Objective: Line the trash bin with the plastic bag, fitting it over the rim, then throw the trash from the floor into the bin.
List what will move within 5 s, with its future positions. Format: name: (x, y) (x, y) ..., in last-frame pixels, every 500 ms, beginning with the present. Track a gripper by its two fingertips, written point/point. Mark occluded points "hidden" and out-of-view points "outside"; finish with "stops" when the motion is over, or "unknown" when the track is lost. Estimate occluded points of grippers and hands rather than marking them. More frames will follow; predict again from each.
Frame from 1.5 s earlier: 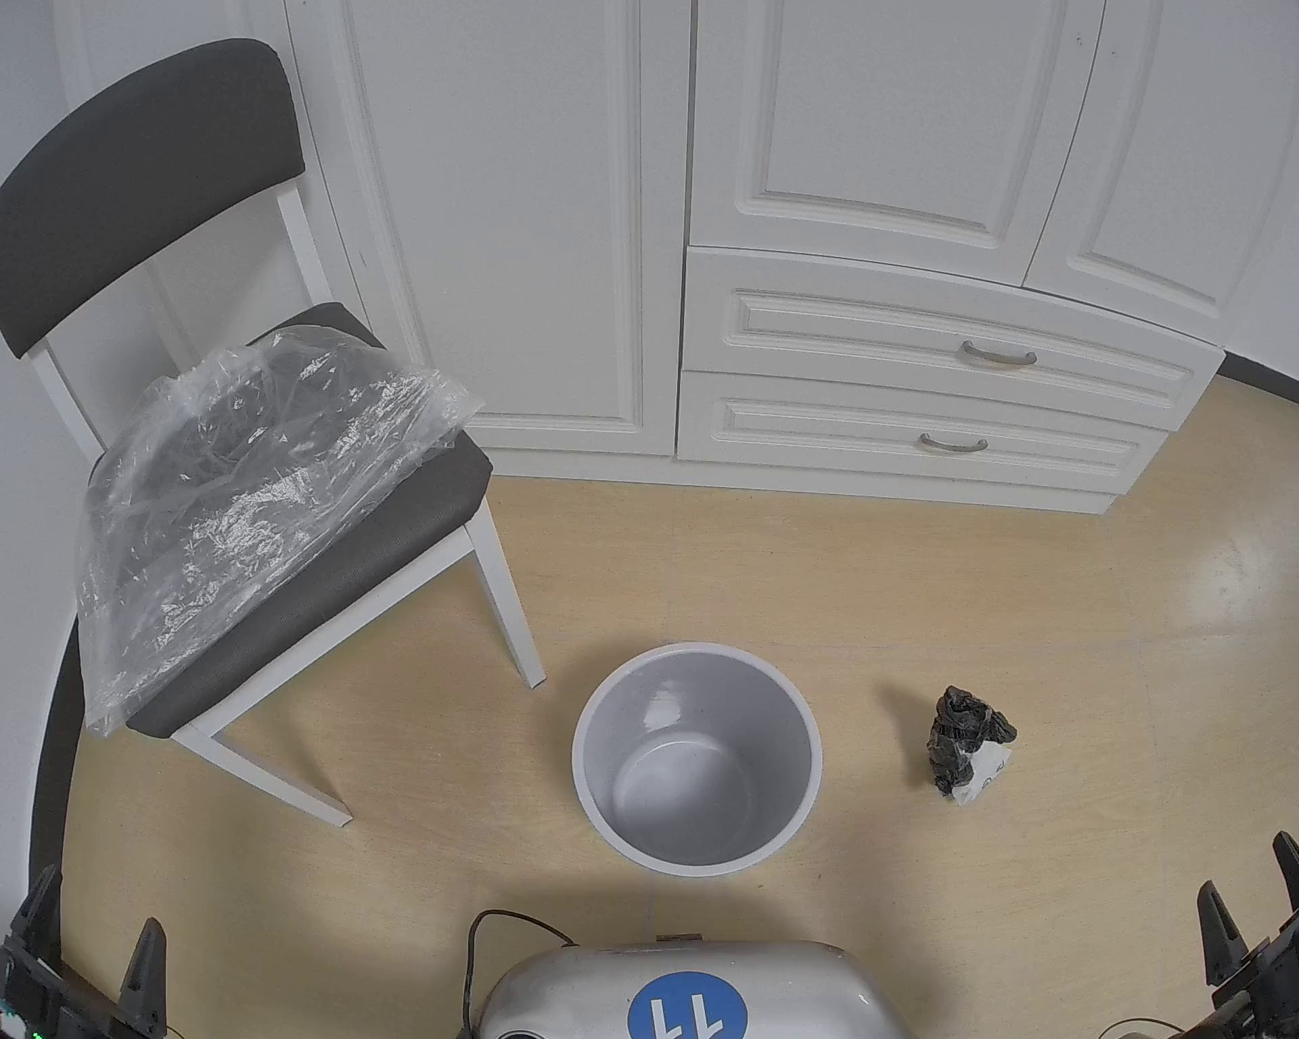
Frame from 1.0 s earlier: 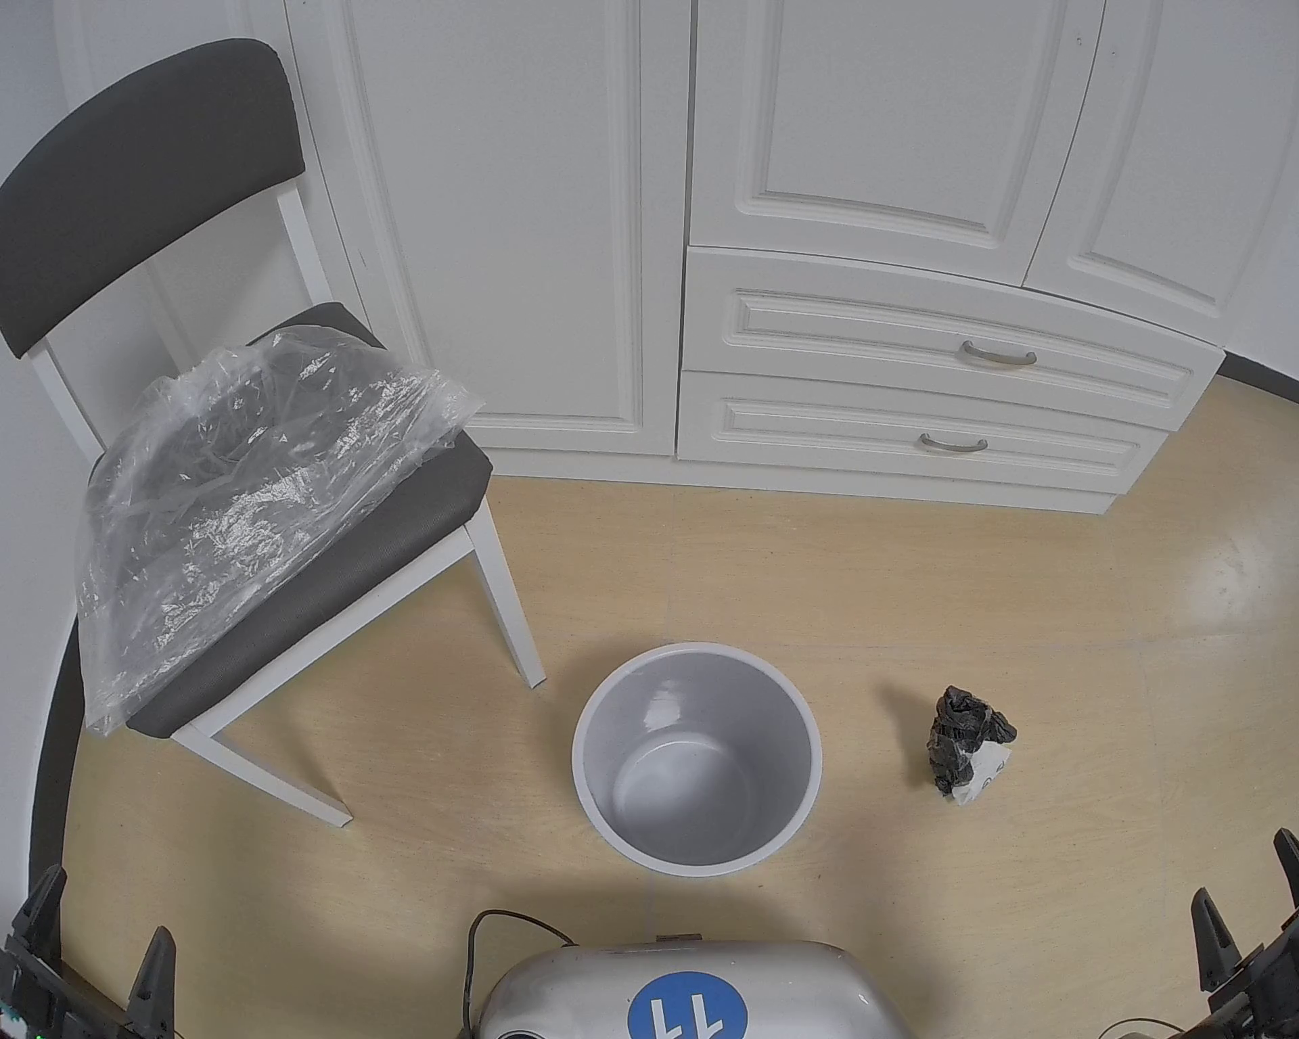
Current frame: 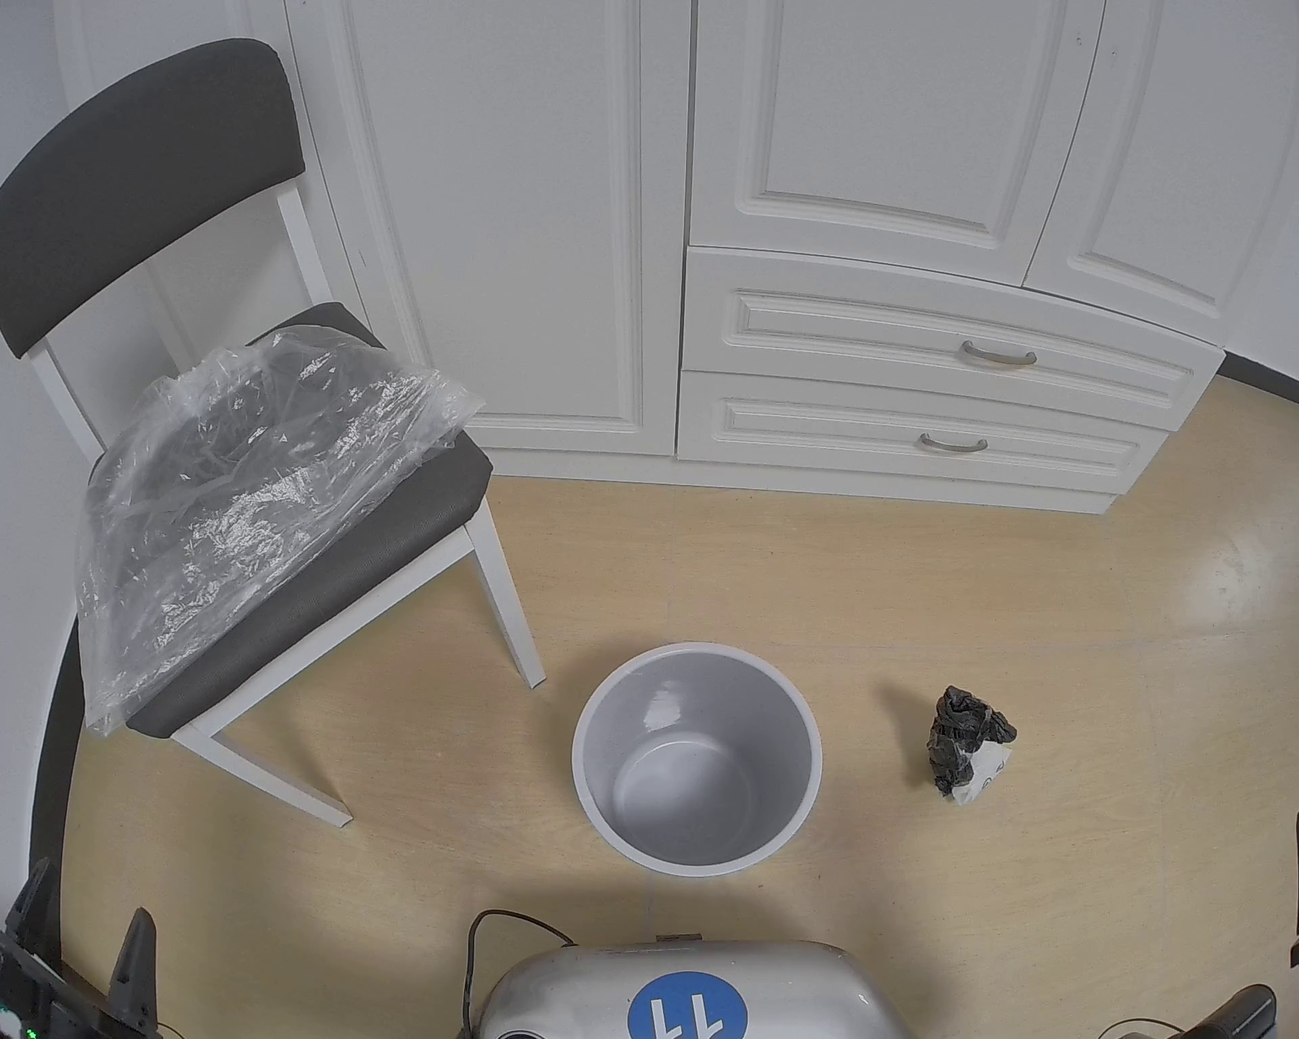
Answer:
clear plastic bag: (248, 497) (248, 497) (248, 497) (248, 497) (248, 497) (248, 497) (248, 497) (248, 494) (248, 481) (250, 468) (250, 471)
robot's left gripper: (53, 865)/(143, 912) outside/(36, 805) outside/(33, 707) outside/(68, 779) outside/(87, 778) (20, 718)/(106, 773) (22, 694)/(108, 733) (21, 673)/(106, 704) (26, 666)/(109, 687) outside/(60, 600) (7, 649)/(86, 651)
robot's right gripper: outside (1265, 812)/outside (1175, 610)/(1236, 572) (971, 666)/(1040, 638) (958, 668)/(1025, 643) stops

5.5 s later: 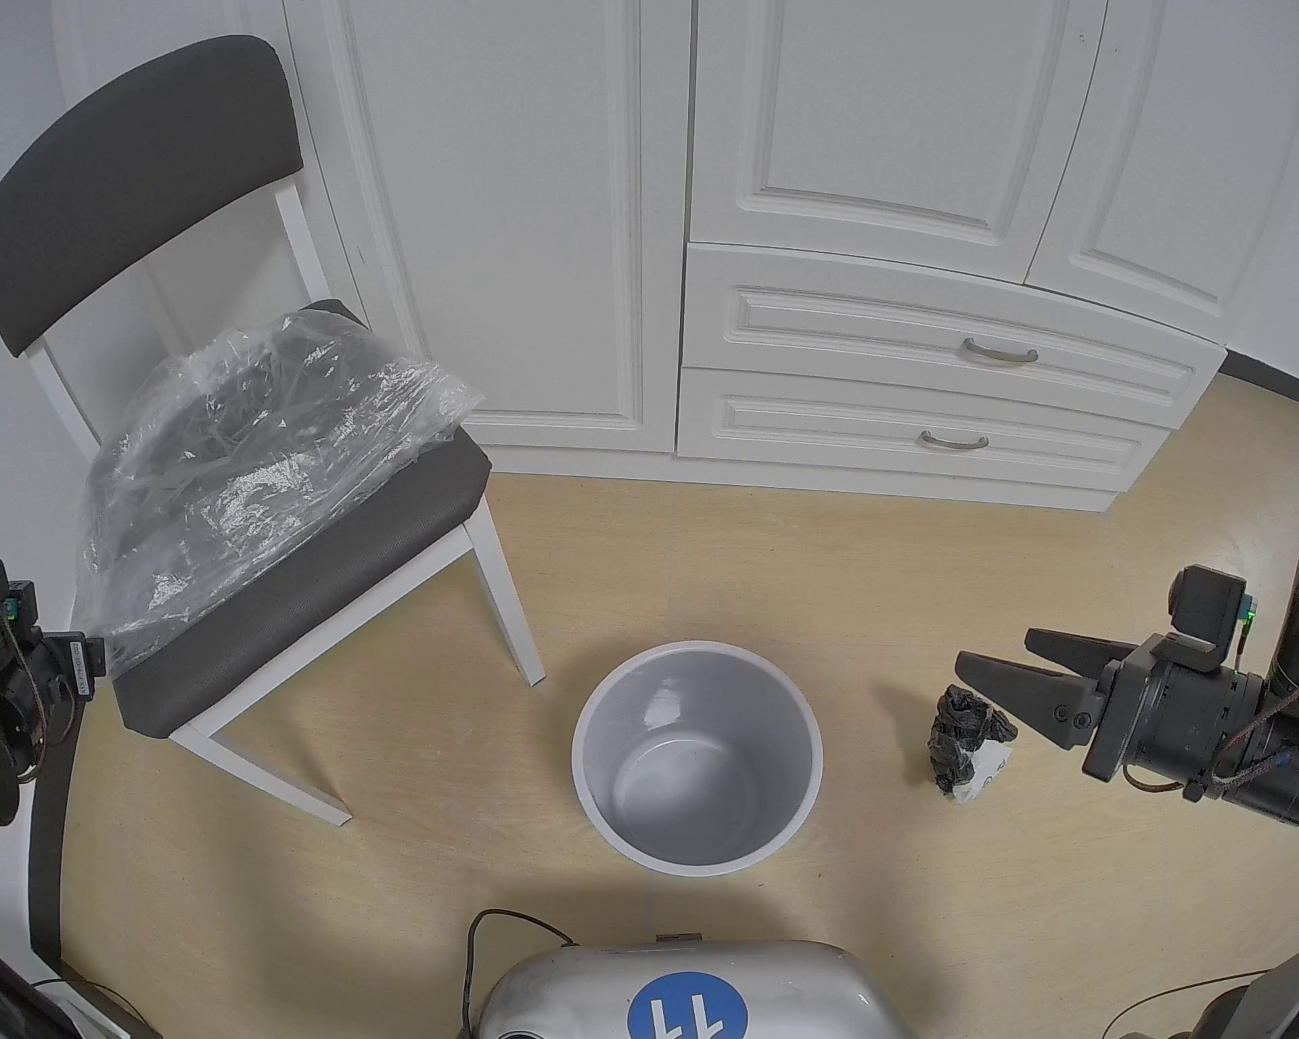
clear plastic bag: (252, 469) (256, 463) (257, 459) (252, 461) (251, 459) (260, 450) (275, 439) (301, 433) (319, 439) (335, 451) (357, 467)
robot's left gripper: (17, 637)/(95, 635) (44, 619)/(120, 602) (36, 608)/(114, 595) (47, 606)/(87, 604) (87, 605)/(92, 605) (90, 571)/(95, 571) (112, 518)/(117, 517) (172, 483)/(178, 483) (180, 470)/(185, 470) (193, 466)/(198, 466) (215, 454)/(220, 455)
robot's right gripper: (966, 661)/(1030, 637) (970, 650)/(1034, 628) (975, 638)/(1037, 616) (975, 638)/(1038, 616) (990, 626)/(1055, 603) (1001, 624)/(1067, 601) (981, 663)/(1055, 619) (924, 684)/(1000, 642) (851, 762)/(935, 695) (754, 774)/(847, 708) (678, 733)/(780, 682)

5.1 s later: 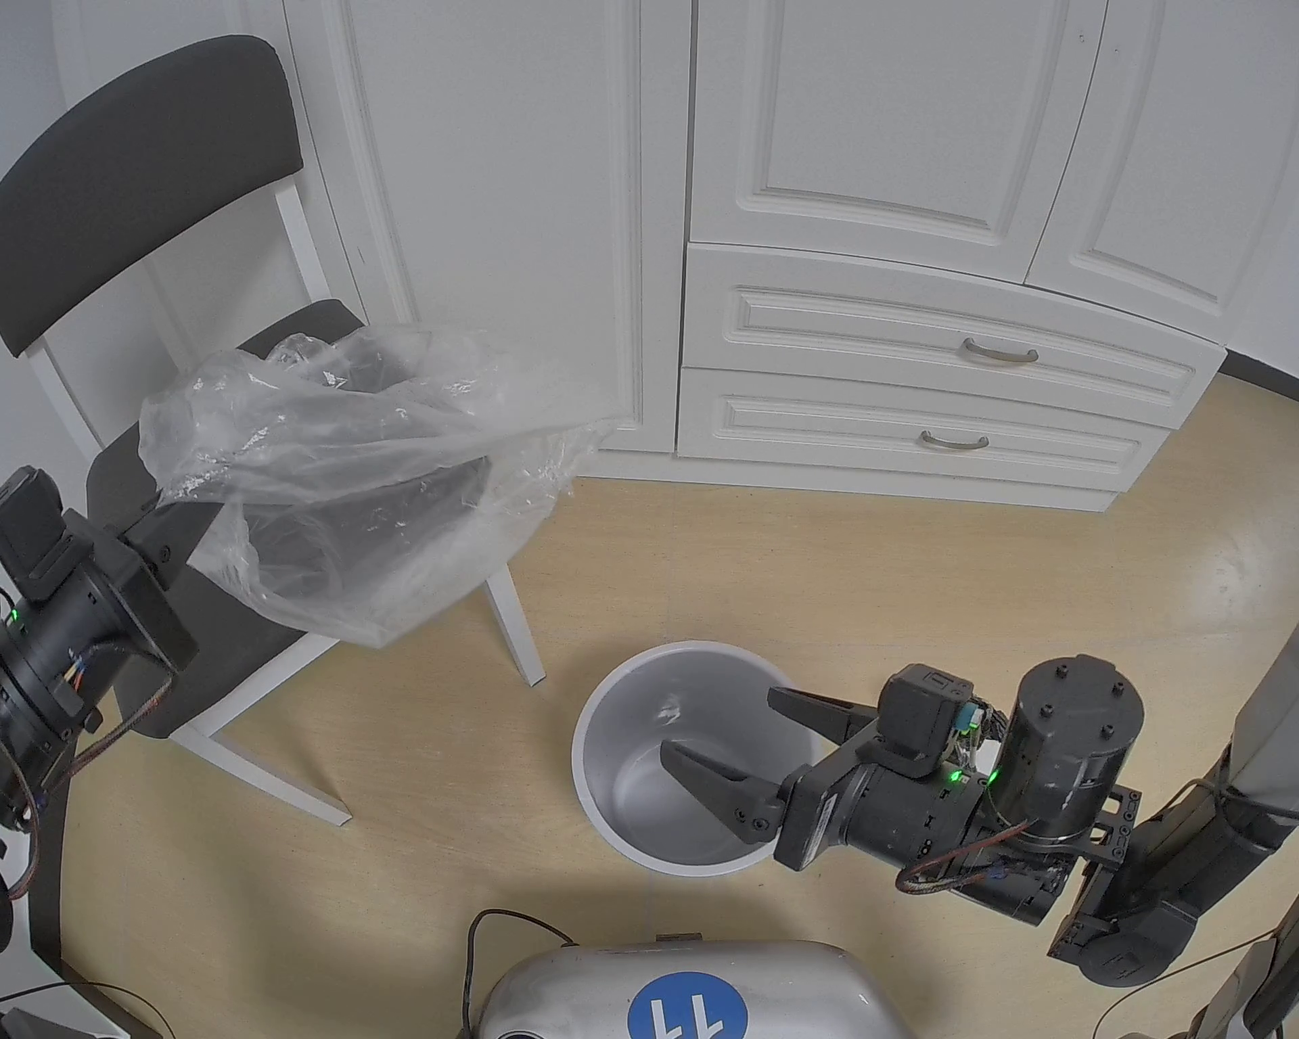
clear plastic bag: (361, 471) (400, 517) (395, 548) (390, 555) (386, 556) (376, 540) (356, 513) (352, 516) (339, 510) (373, 529) (440, 565)
robot's left gripper: (229, 462)/(235, 463) (223, 466)/(227, 469) (205, 429)/(208, 430) (205, 415)/(208, 416) (204, 411)/(207, 412) (189, 386)/(192, 386) (135, 346)/(136, 345) (128, 331)/(128, 330) (116, 300)/(116, 299) (123, 304)/(123, 303) (166, 338)/(166, 337)
robot's right gripper: (669, 749)/(771, 697) (655, 755)/(760, 708) (641, 748)/(745, 706) (604, 851)/(707, 793) (546, 805)/(658, 776) (578, 670)/(689, 673) (622, 600)/(709, 639) (609, 606)/(686, 652) (597, 624)/(673, 666) (592, 654)/(659, 686) (630, 667)/(634, 669)

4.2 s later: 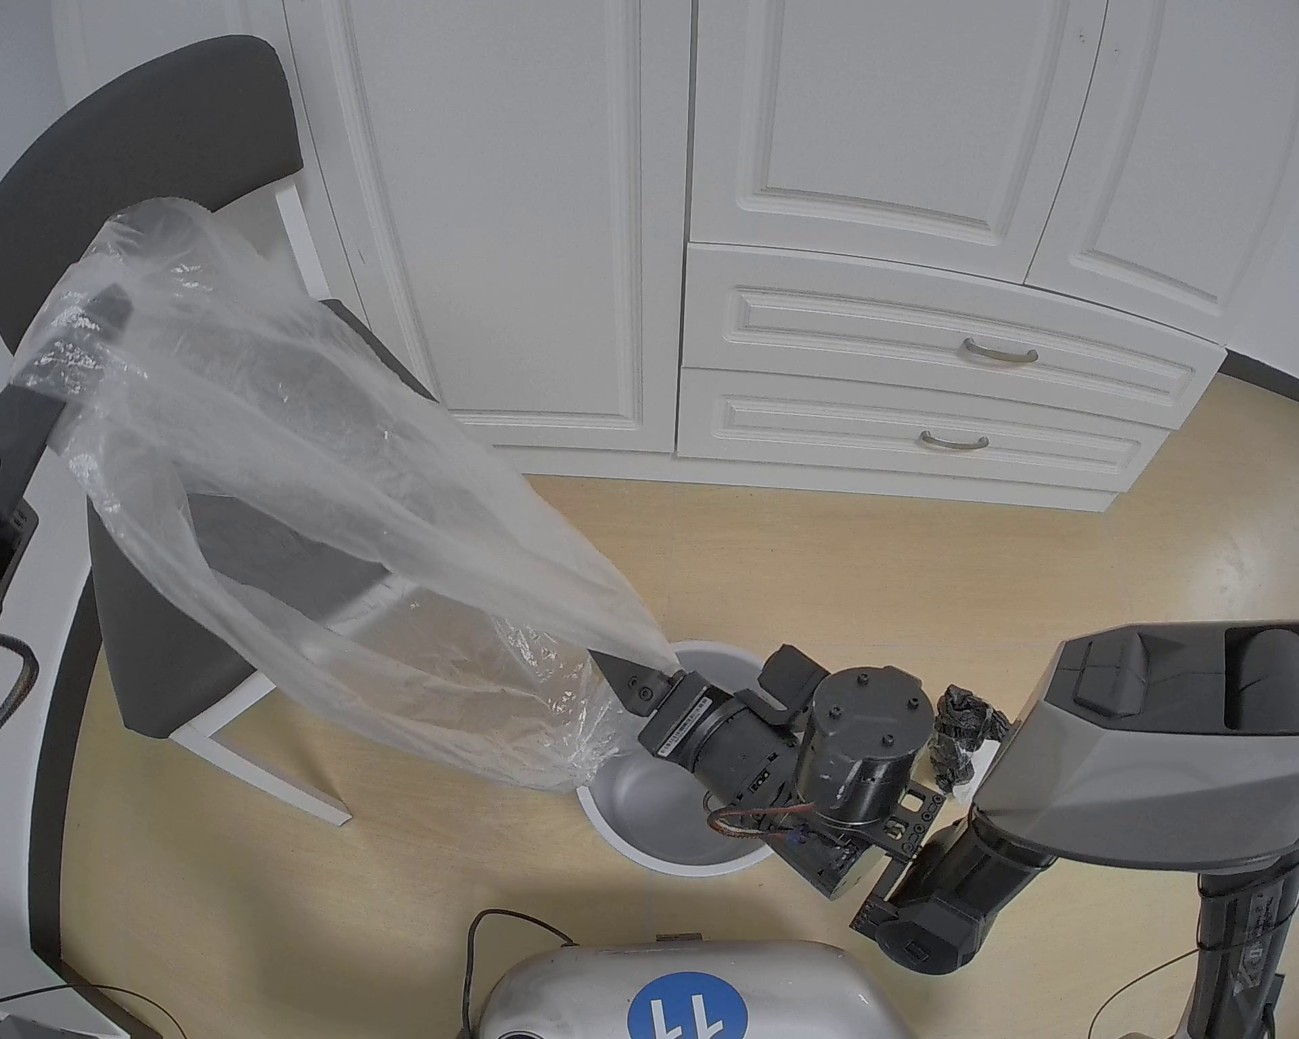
clear plastic bag: (333, 507) (400, 544) (466, 580) (549, 616) (664, 755) (733, 839) (730, 809) (718, 774) (714, 757) (704, 743) (716, 783)
robot's left gripper: (116, 299)/(116, 297) (128, 308)/(128, 307) (205, 375)/(207, 374) (299, 518)/(303, 521) (406, 722)/(411, 728) (420, 748)/(425, 753) (403, 731)/(408, 735) (361, 709)/(367, 712) (345, 701)/(351, 704) (361, 672)/(366, 676) (436, 694)/(442, 698)
robot's right gripper: (593, 634)/(669, 673) (621, 673)/(634, 679) (652, 623)/(657, 625) (796, 570)/(800, 569) (928, 740)/(932, 736) (1041, 719)/(1046, 715) (1046, 744)/(1051, 739) (1070, 749)/(1075, 743) (1081, 751)/(1085, 745) (1062, 719)/(1066, 714) (1000, 725)/(1005, 719)

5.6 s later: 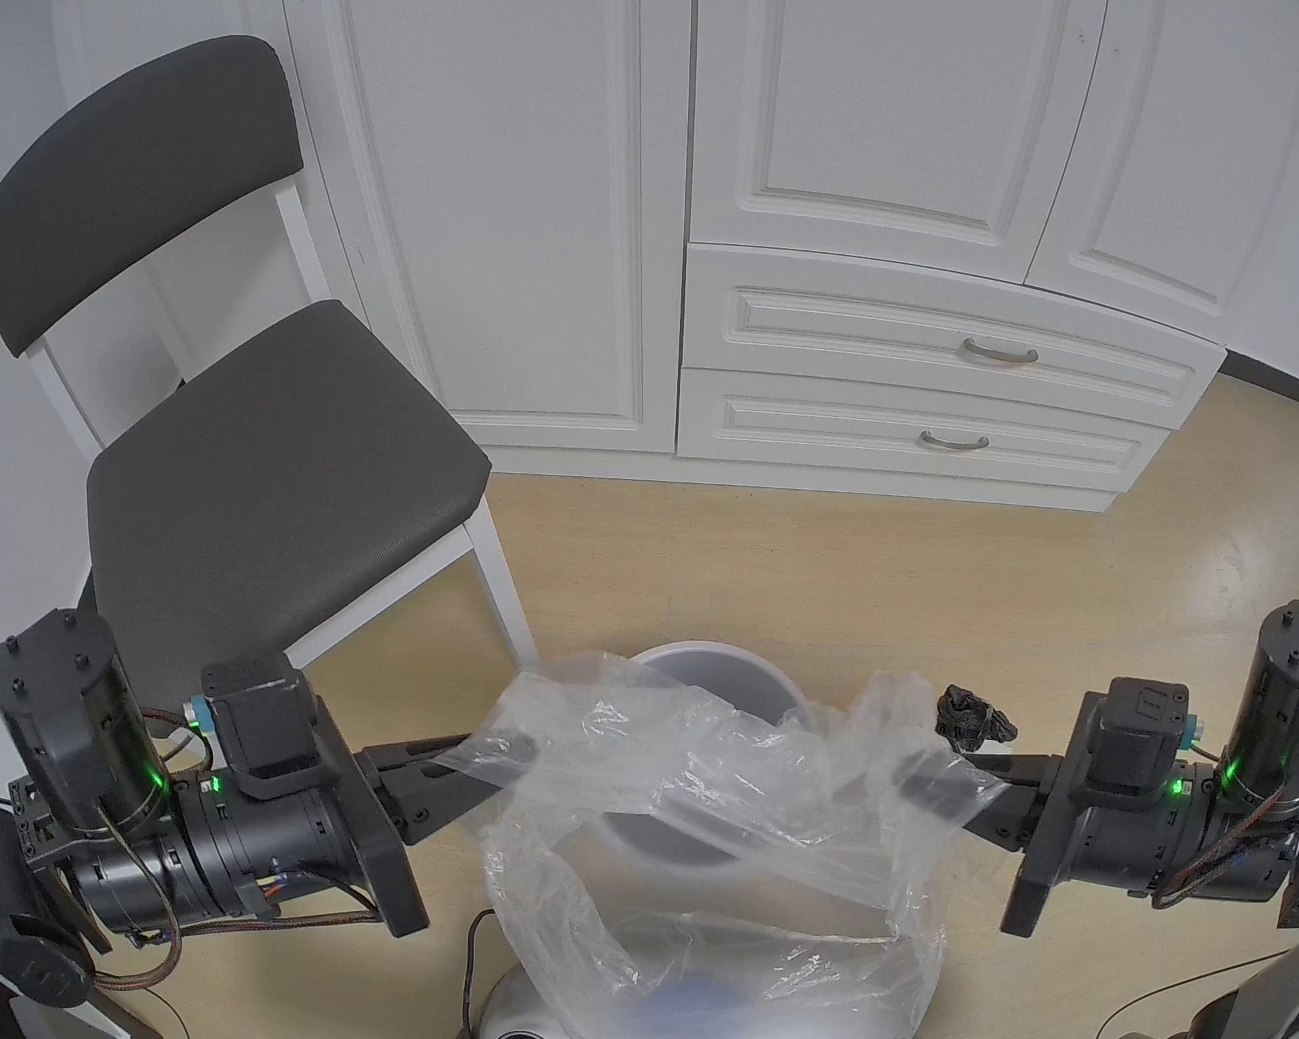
clear plastic bag: (714, 842) (674, 842) (669, 814) (665, 787) (662, 769) (661, 753) (664, 746) (685, 772) (706, 798) (710, 789) (704, 749)
robot's left gripper: (524, 743)/(530, 748) (620, 694)/(626, 696) (708, 704)/(713, 705) (714, 702)/(719, 703) (699, 671)/(705, 671) (734, 701)/(740, 702) (774, 772)/(780, 774) (793, 787)/(798, 789) (795, 774)/(800, 774) (729, 731)/(733, 731) (679, 691)/(683, 690)
robot's right gripper: (904, 777)/(909, 770) (761, 739)/(766, 733) (728, 759)/(733, 755) (705, 718)/(710, 717) (704, 708)/(708, 708) (687, 709)/(691, 708) (708, 753)/(712, 752) (730, 769)/(734, 768) (790, 744)/(793, 744) (806, 720)/(809, 720) (849, 656)/(852, 657)

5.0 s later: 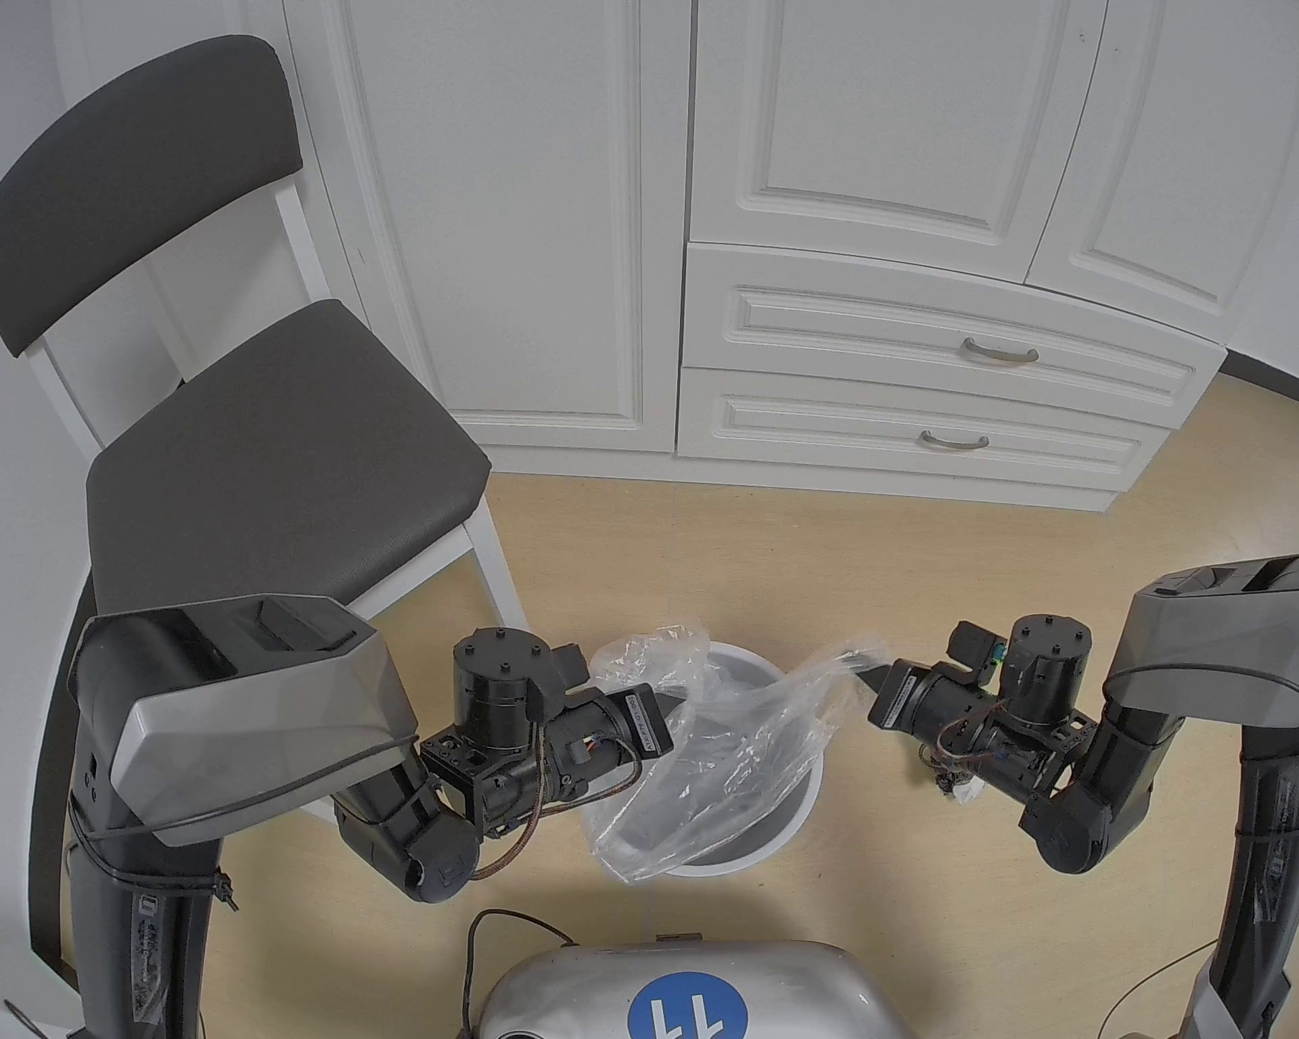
clear plastic bag: (704, 749) (727, 755) (742, 763) (748, 765) (746, 757) (732, 762) (719, 769) (716, 768) (712, 764) (696, 753) (690, 761)
robot's left gripper: (679, 691)/(683, 690) (700, 707)/(705, 707) (704, 752)/(709, 752) (695, 769)/(701, 769) (714, 755)/(719, 754) (709, 753)/(714, 753) (736, 753)/(741, 753) (722, 745)/(727, 744) (641, 726)/(646, 725) (536, 720)/(541, 720) (497, 743)/(502, 743)
robot's right gripper: (849, 656)/(852, 657) (872, 640)/(874, 641) (887, 628)/(890, 629) (839, 630)/(843, 631) (832, 608)/(835, 608) (801, 663)/(804, 663) (784, 710)/(787, 710) (781, 713)/(784, 713) (787, 705)/(791, 705) (839, 712)/(844, 711) (871, 775)/(875, 772)

